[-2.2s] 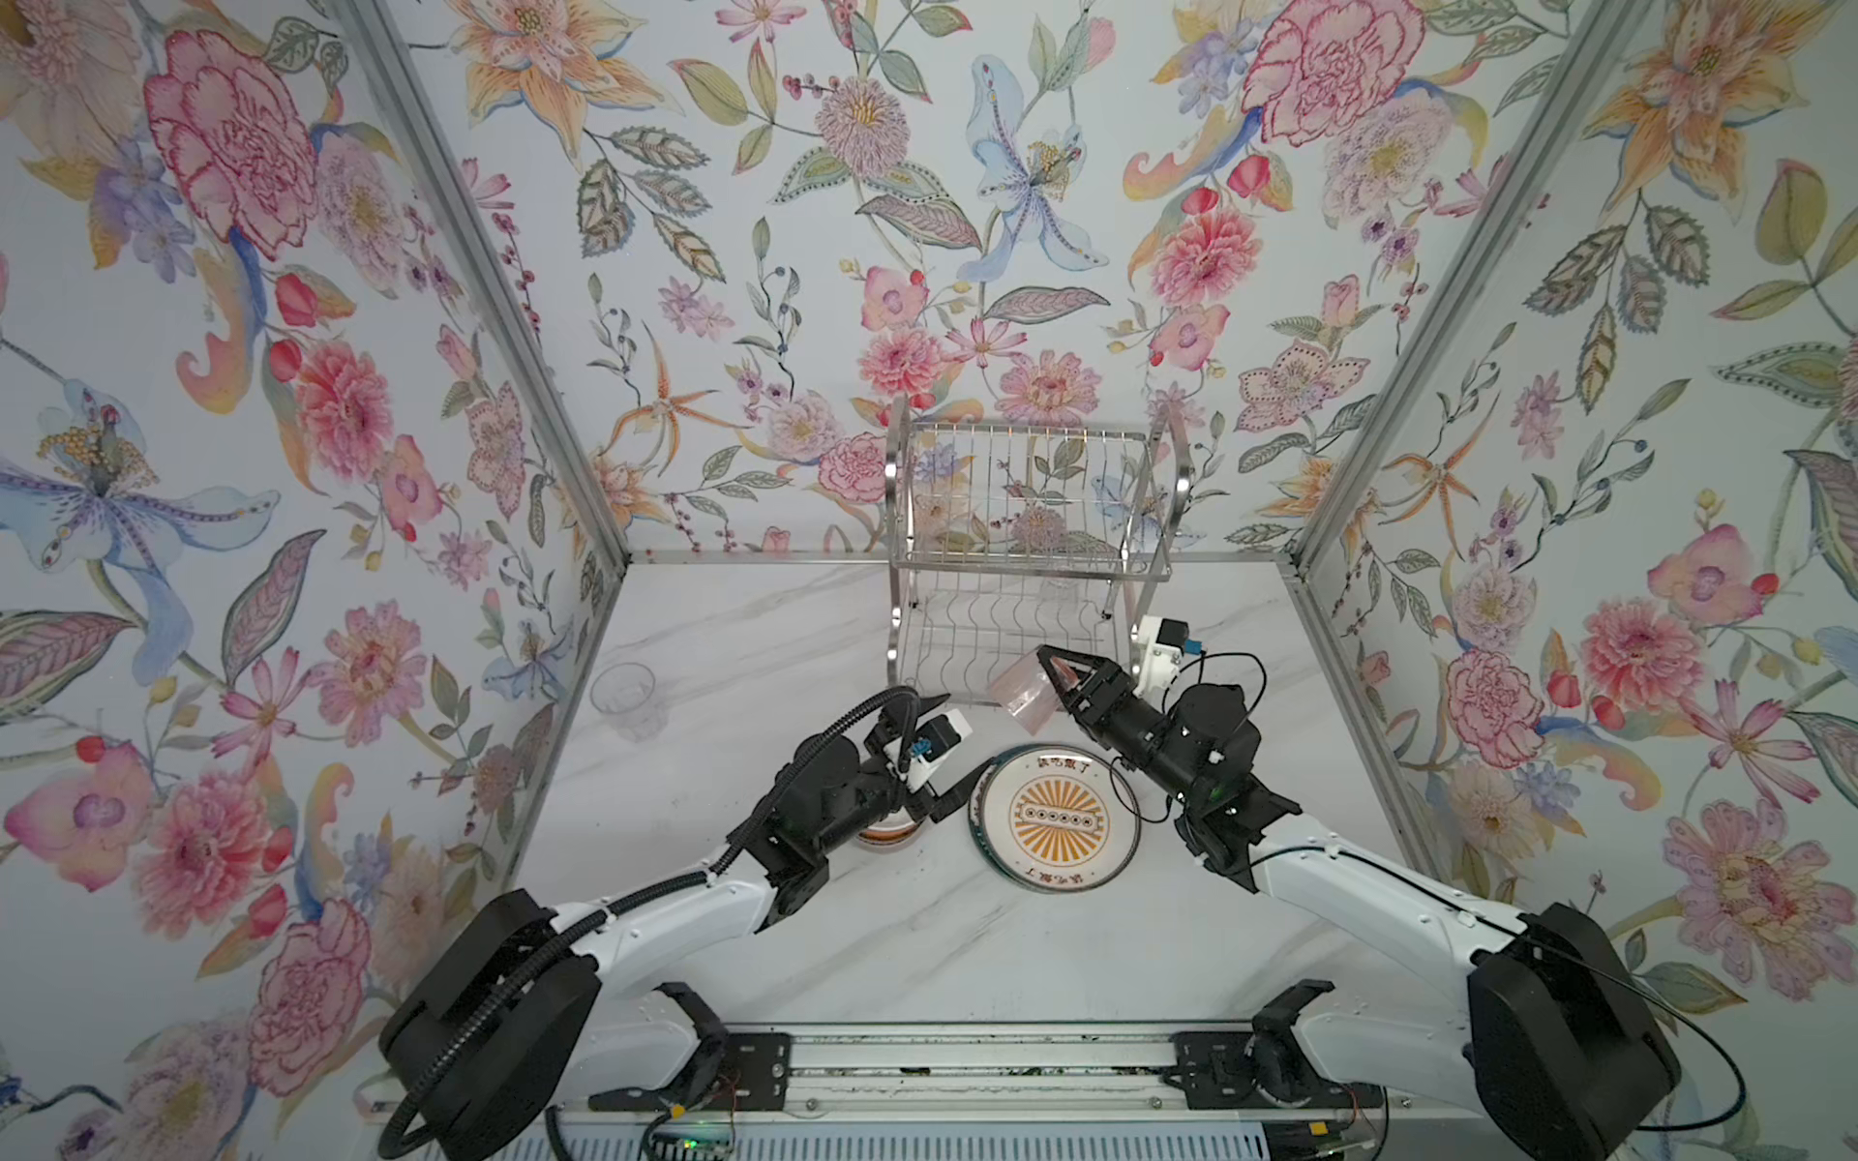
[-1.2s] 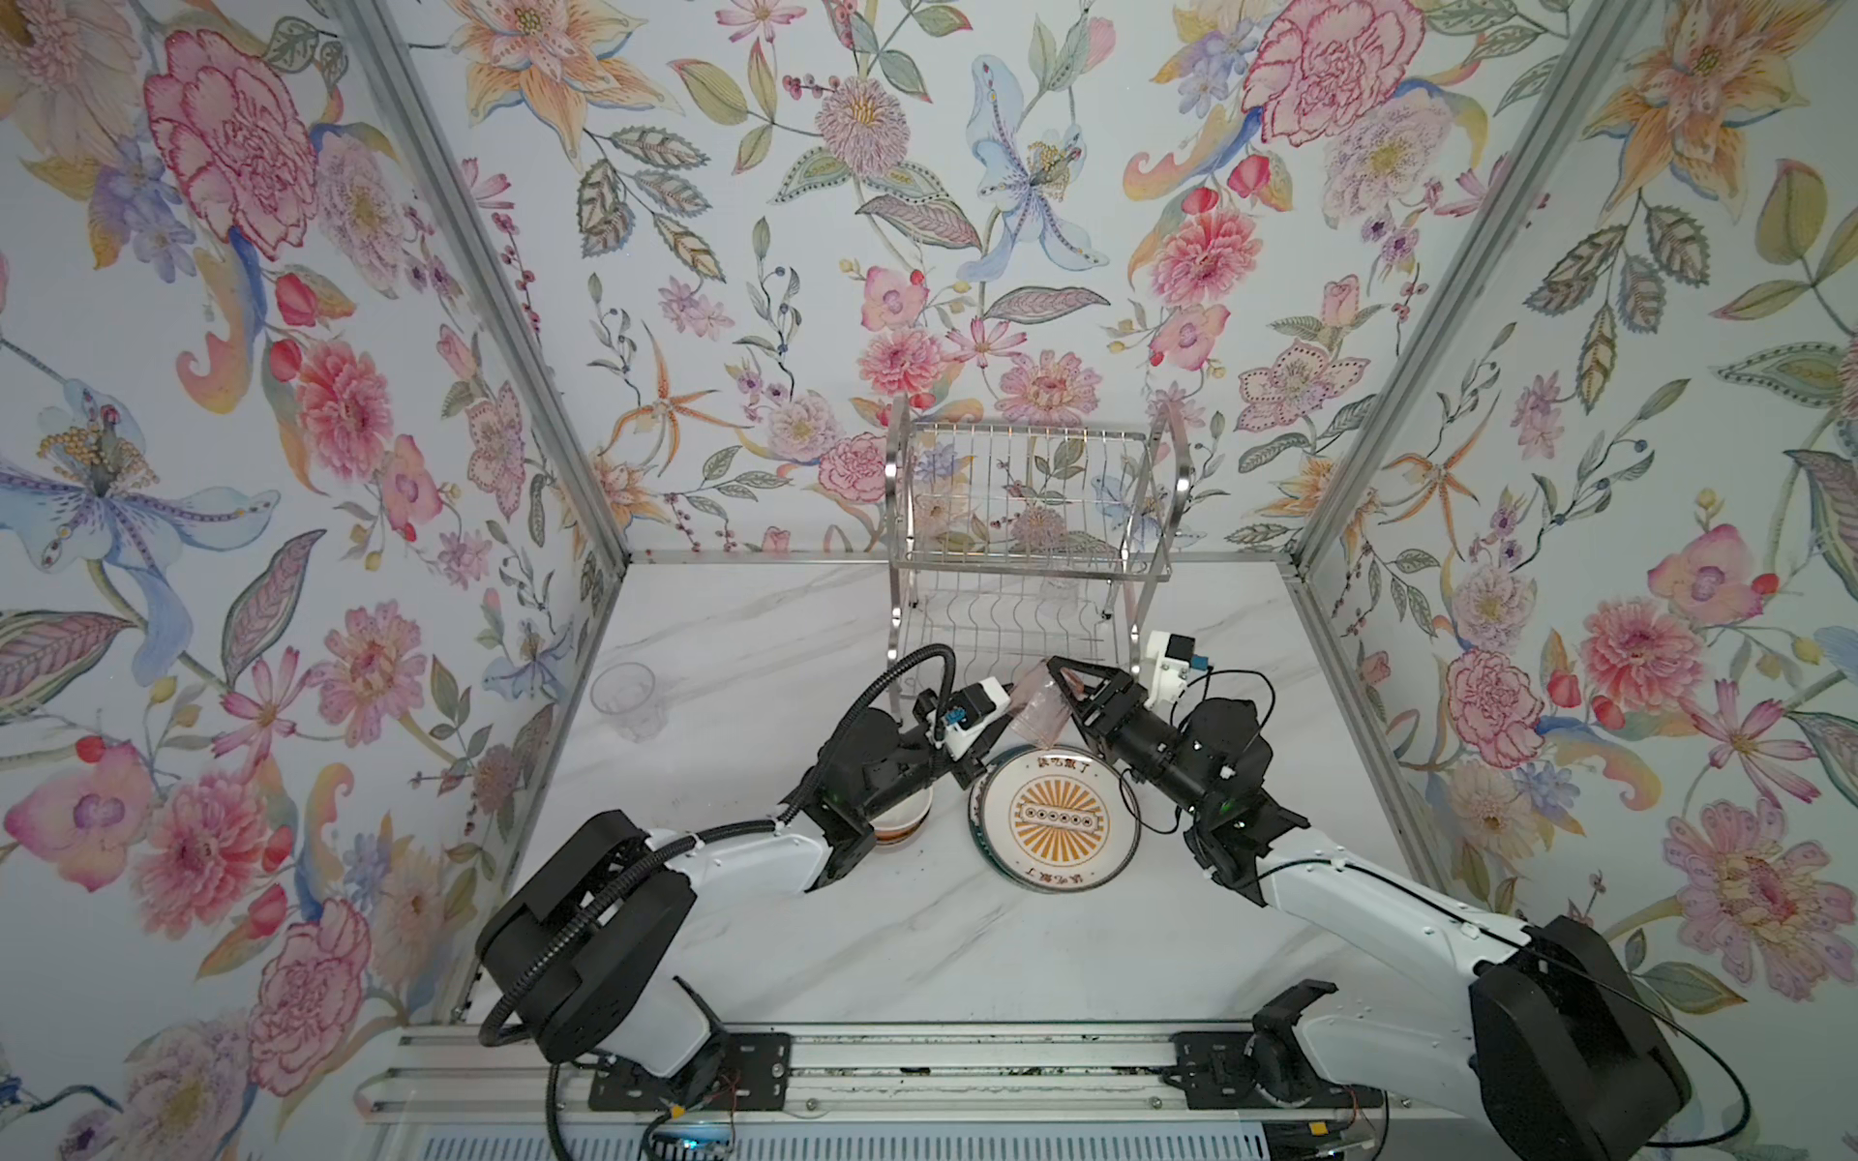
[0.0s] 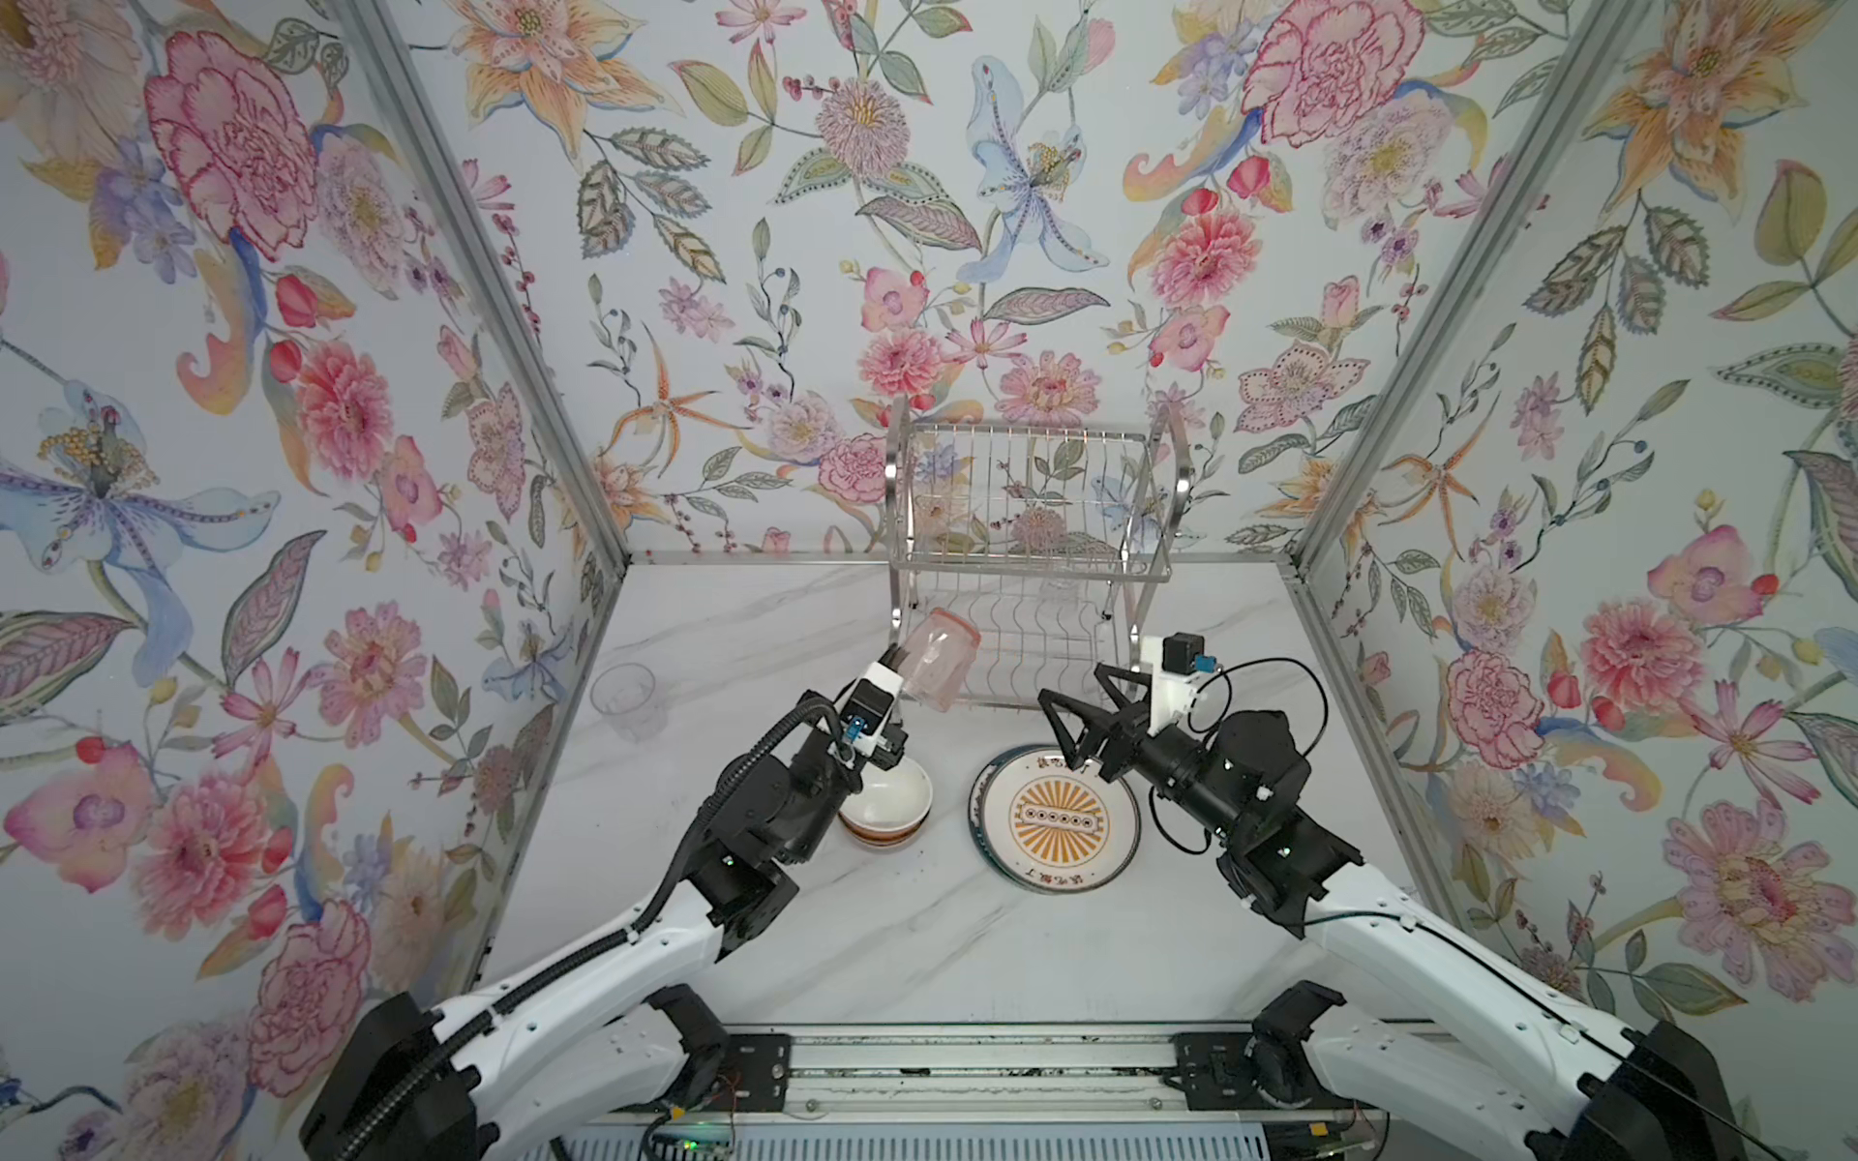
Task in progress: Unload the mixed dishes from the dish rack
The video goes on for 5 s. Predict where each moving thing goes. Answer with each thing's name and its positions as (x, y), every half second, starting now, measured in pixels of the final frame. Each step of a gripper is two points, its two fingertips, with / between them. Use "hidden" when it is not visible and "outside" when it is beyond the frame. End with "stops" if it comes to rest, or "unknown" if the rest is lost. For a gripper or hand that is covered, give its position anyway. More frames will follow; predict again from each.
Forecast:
pink translucent cup: (935, 656) (793, 569) (746, 650) (719, 688) (710, 695) (707, 698) (705, 700) (705, 700) (705, 700) hidden hidden
robot's left gripper: (896, 647)/(900, 650) (755, 568)/(760, 569) (709, 668)/(713, 669) (696, 682)/(700, 683) (687, 693)/(691, 693) (674, 696)/(686, 699) (660, 653)/(701, 660) (685, 579)/(743, 592) (765, 631)/(831, 675) (775, 632)/(842, 682) (794, 639)/(858, 694)
robot's right gripper: (1043, 693)/(1096, 669) (1018, 727)/(1079, 675) (1023, 735)/(1085, 681) (1031, 738)/(1094, 684) (1034, 739)/(1099, 686) (1035, 739)/(1100, 687) (1052, 726)/(1123, 680) (1100, 727)/(1183, 691) (1041, 738)/(1112, 701) (1035, 690)/(1103, 663) (1018, 639)/(1083, 617)

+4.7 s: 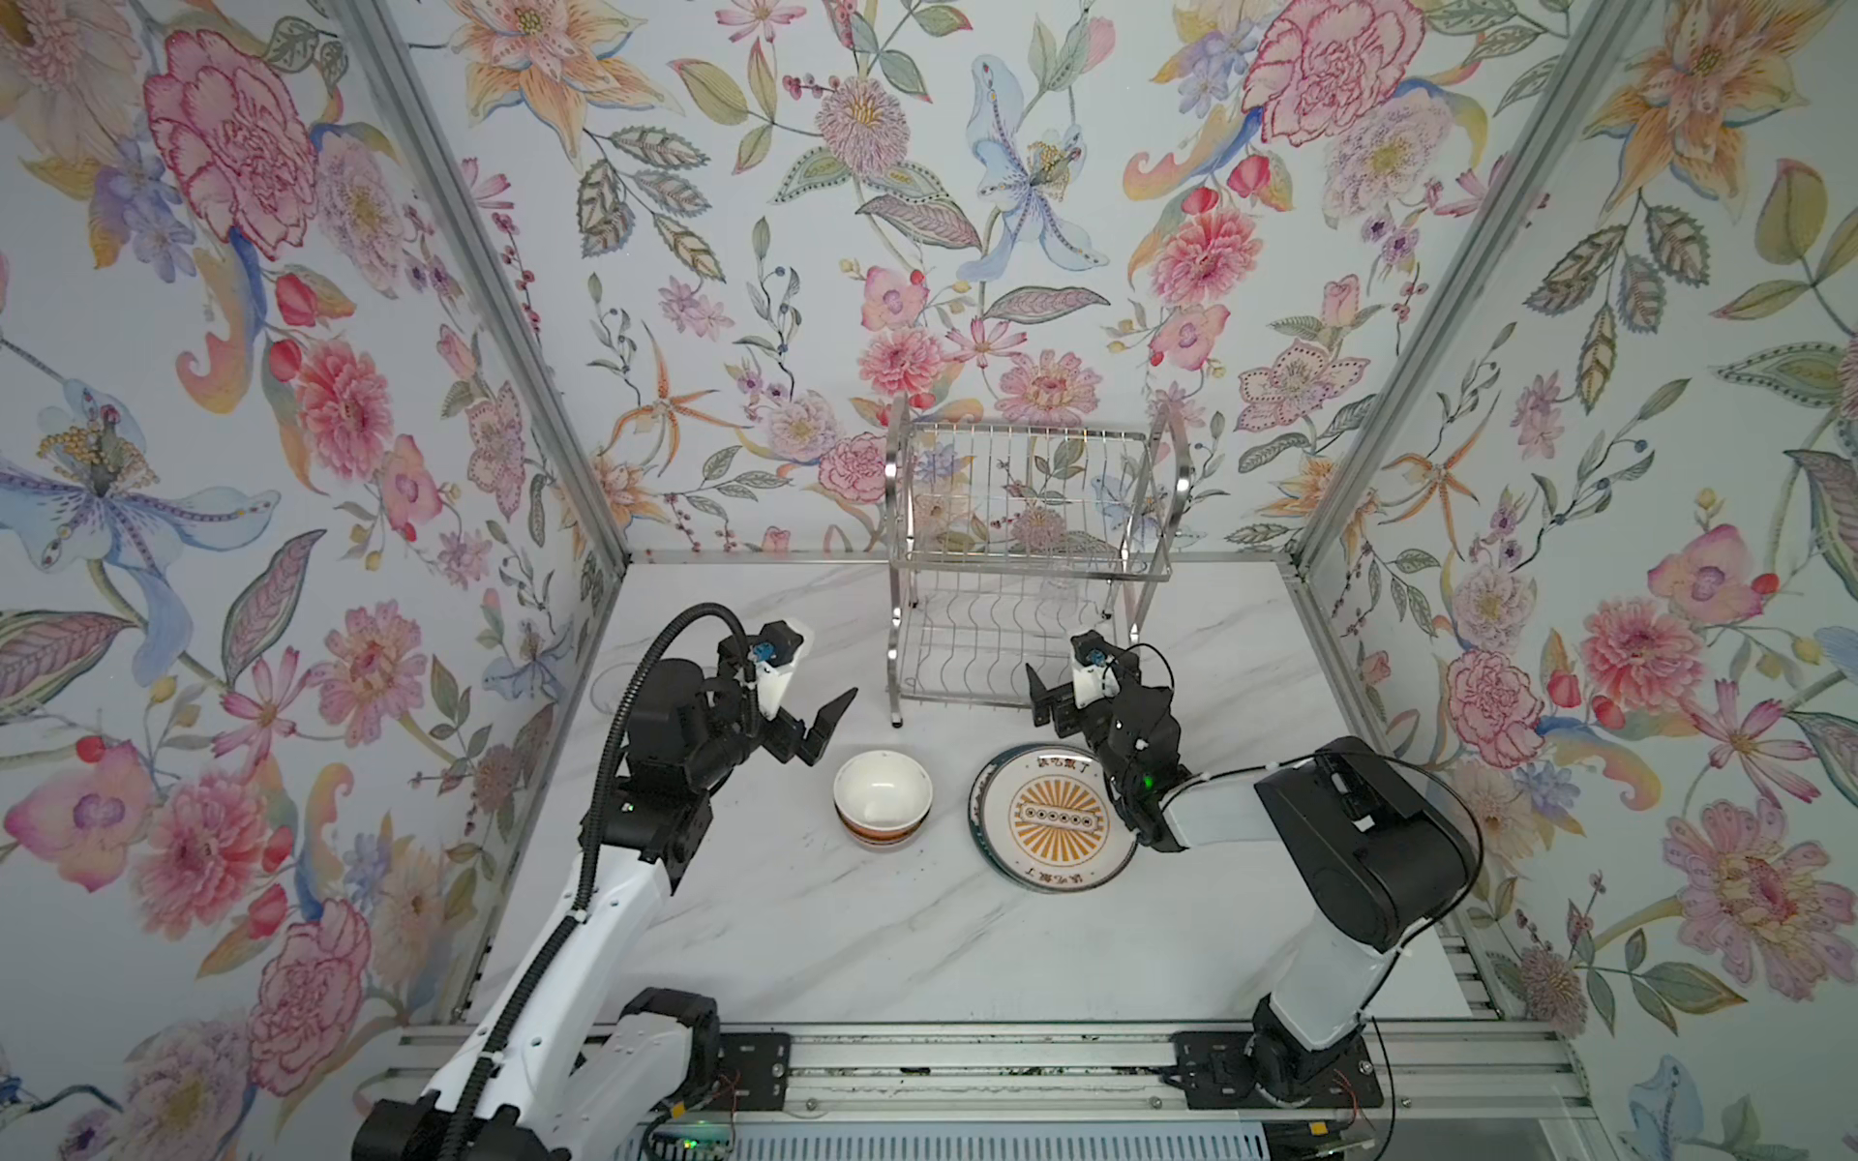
small clear glass: (1016, 592) (1016, 592) (1016, 592) (1016, 592) (1016, 592) (1014, 590) (1011, 595) (1010, 601) (1006, 607) (1003, 623) (1021, 641)
robot's right gripper: (1029, 666)/(1095, 642) (1022, 619)/(1087, 599) (1026, 589)/(1089, 572) (1020, 579)/(1079, 558) (1015, 580)/(1070, 551) (1015, 580)/(1050, 557) (1014, 586)/(1044, 566) (1013, 589)/(1043, 568) (1006, 595)/(1037, 571) (1005, 612)/(1037, 584) (1016, 635)/(1050, 608)

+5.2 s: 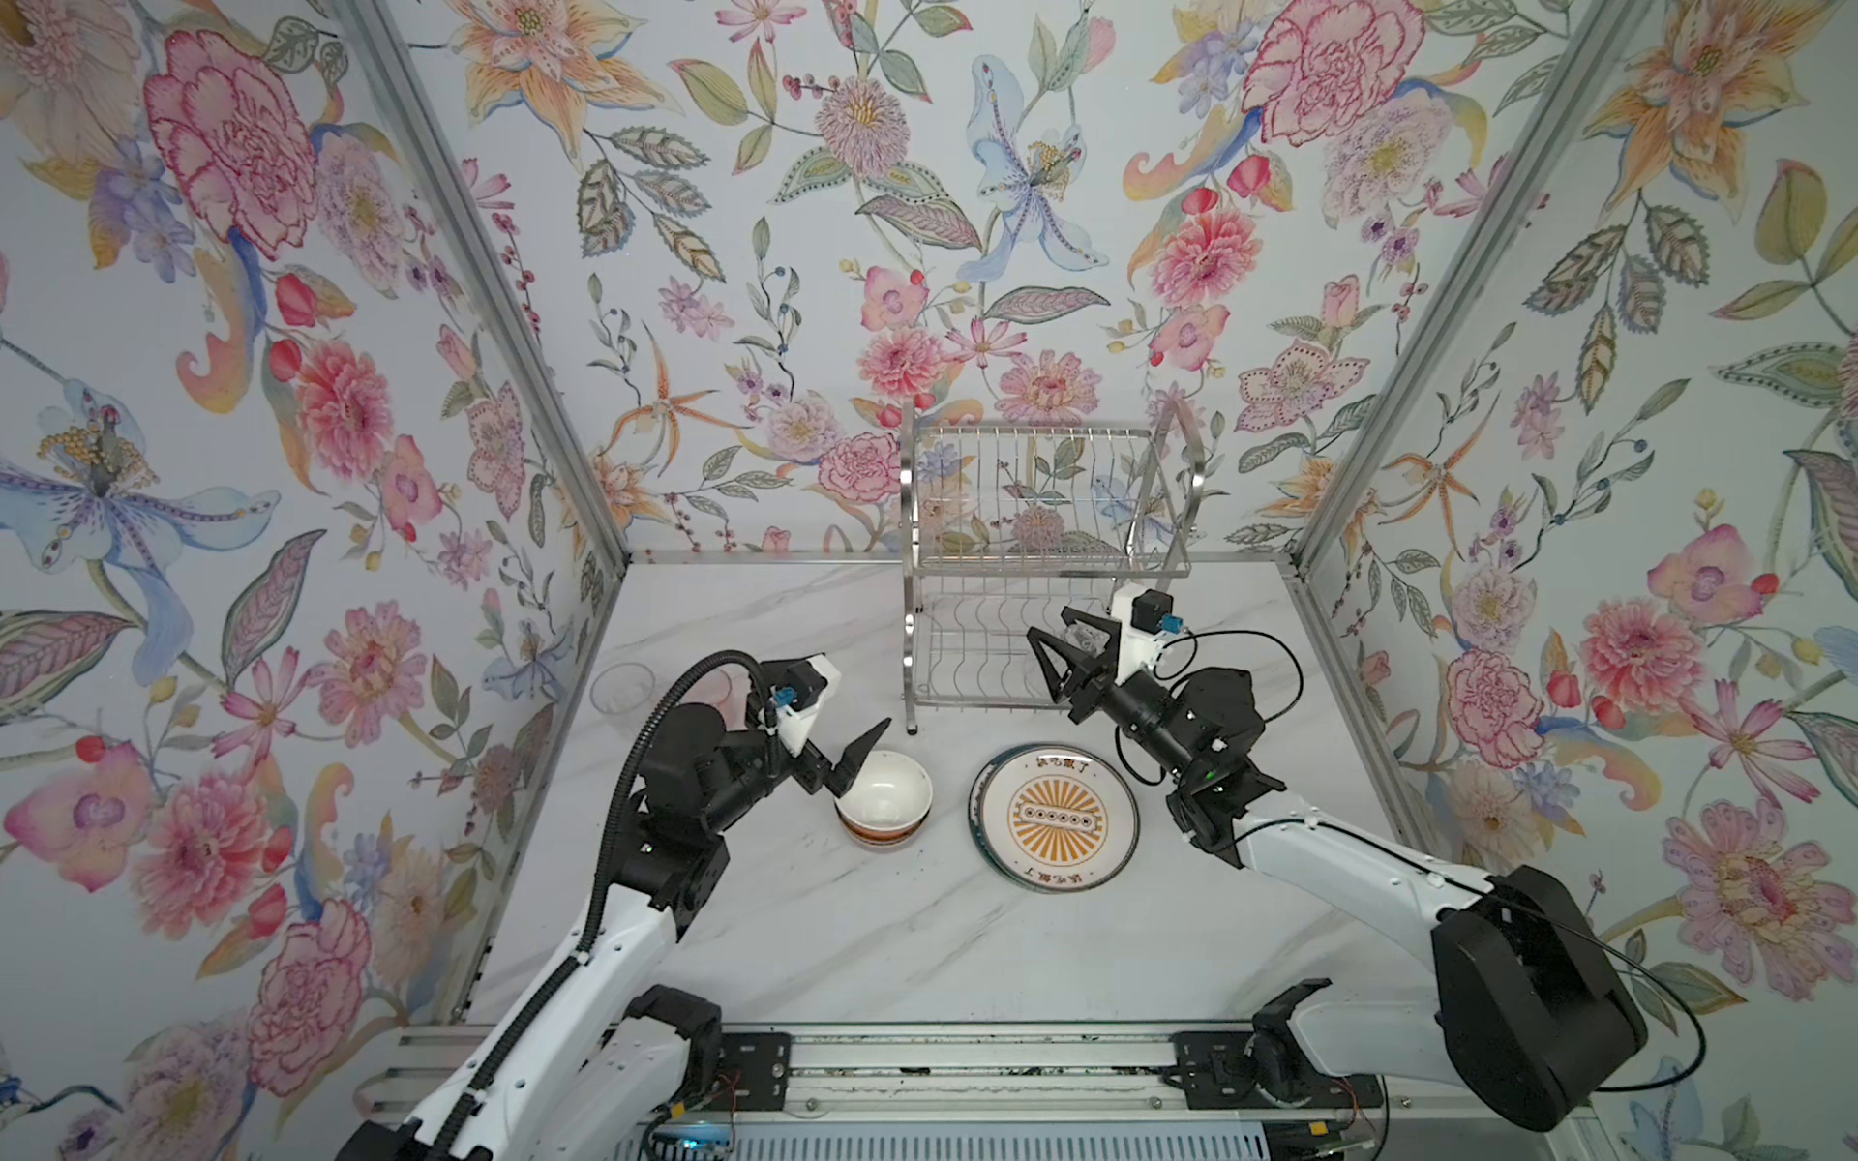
small clear glass: (1034, 647) (1040, 660) (1041, 675) (1039, 687) (1041, 691) (1049, 692) (1038, 680) (970, 655) (836, 592) (795, 644) (792, 670)
robot's left gripper: (828, 660)/(890, 721) (937, 682)/(983, 750) (995, 663)/(1031, 723) (1025, 666)/(1052, 713) (1049, 673)/(1063, 696) (1058, 679)/(1061, 684) (1029, 665)/(1033, 670) (946, 650)/(952, 655) (805, 591)/(811, 593) (774, 653)/(779, 656) (779, 664)/(784, 667)
robot's right gripper: (1032, 631)/(1063, 613) (1047, 637)/(1058, 651) (1045, 647)/(1051, 668) (1050, 653)/(1054, 673) (1054, 658)/(1057, 679) (1063, 653)/(1066, 676) (1090, 652)/(1123, 657) (1068, 703)/(1129, 654) (1038, 735)/(1097, 670) (1025, 743)/(1079, 676) (1009, 769)/(1058, 698)

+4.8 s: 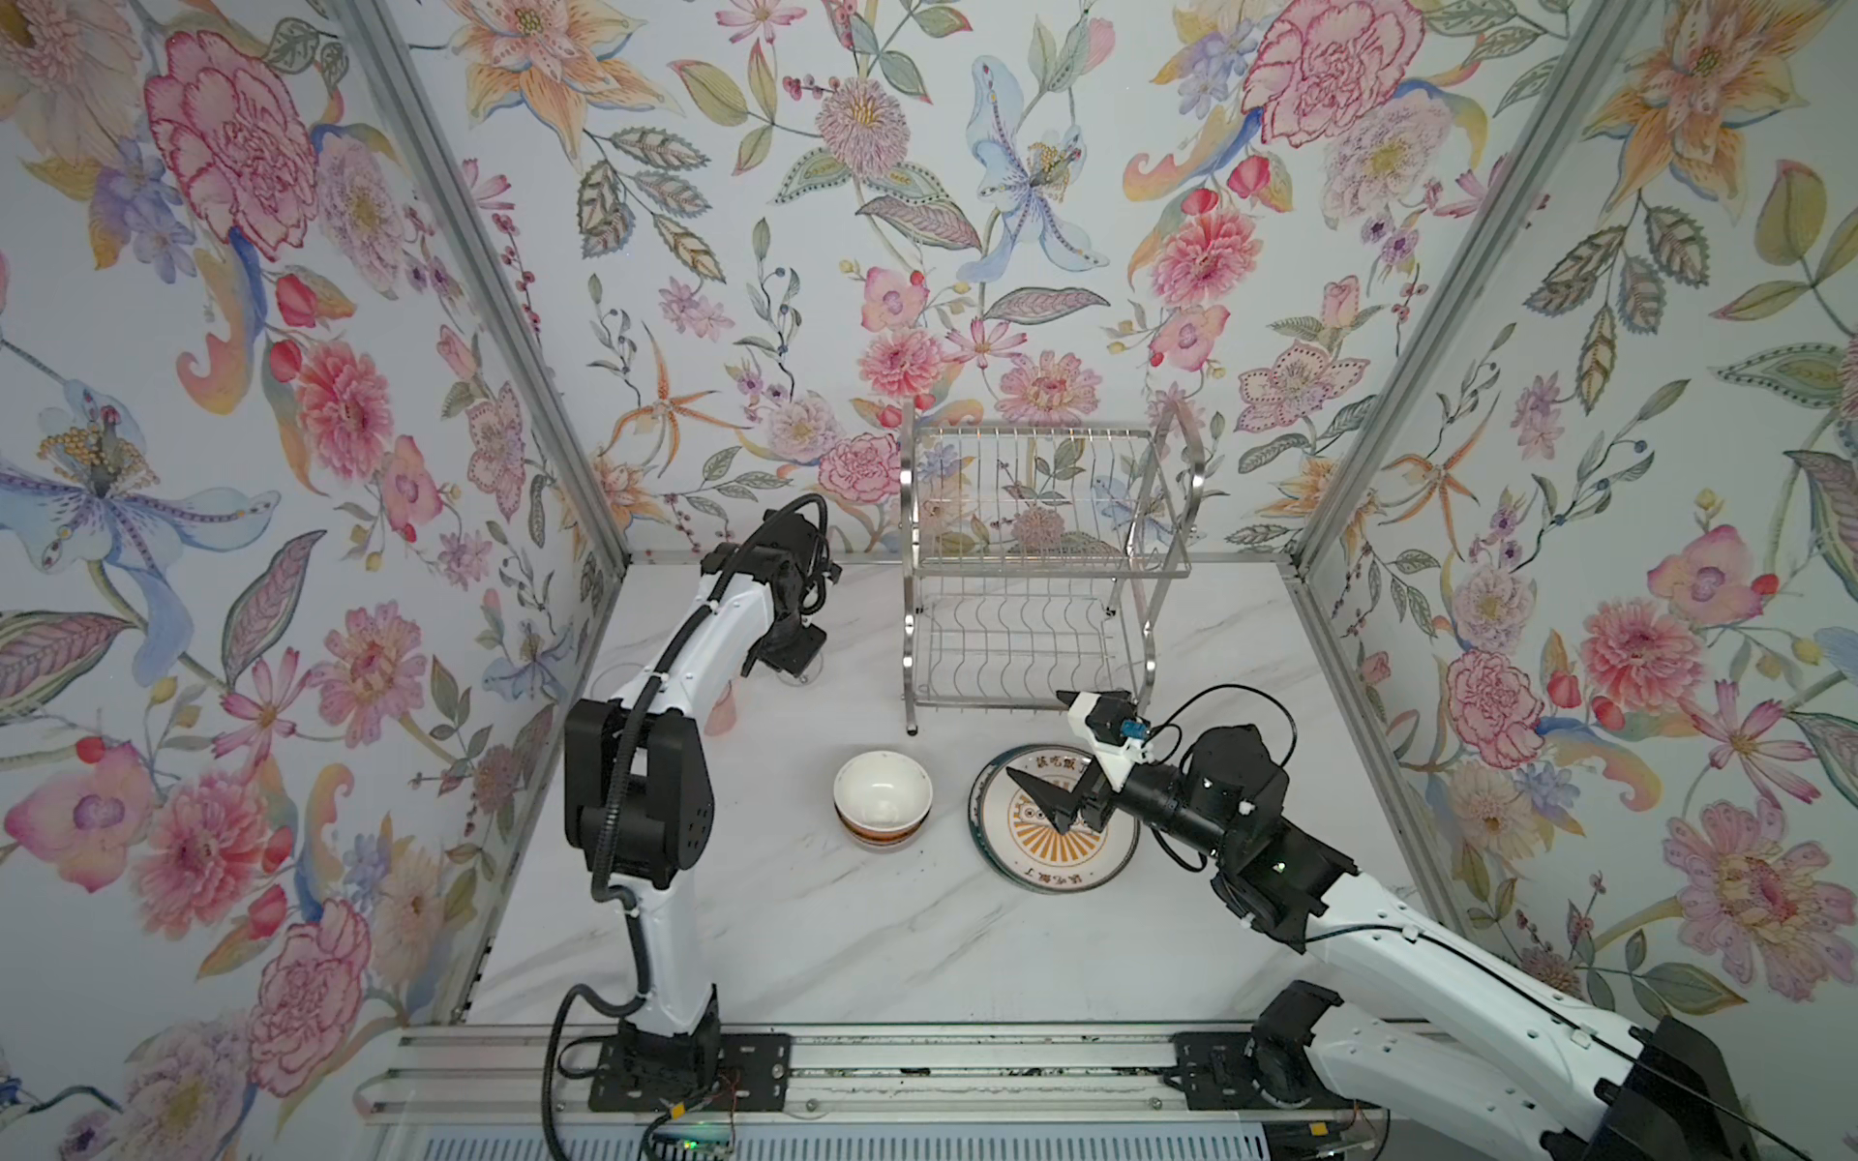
robot's left gripper: (779, 656)/(783, 658) (776, 673)/(780, 675) (772, 682)/(776, 684) (766, 681)/(780, 689) (744, 634)/(782, 654) (707, 562)/(784, 593) (659, 680)/(749, 690) (661, 731)/(744, 730) (657, 730)/(736, 721) stops
robot's right gripper: (1009, 768)/(1057, 696) (1011, 765)/(1061, 695) (1011, 756)/(1064, 688) (1007, 756)/(1060, 688) (1006, 752)/(1060, 685) (1014, 732)/(1075, 672) (1094, 689)/(1174, 651) (1197, 698)/(1284, 698) (1233, 732)/(1316, 749) (1210, 725)/(1288, 737) (1200, 709)/(1276, 719)

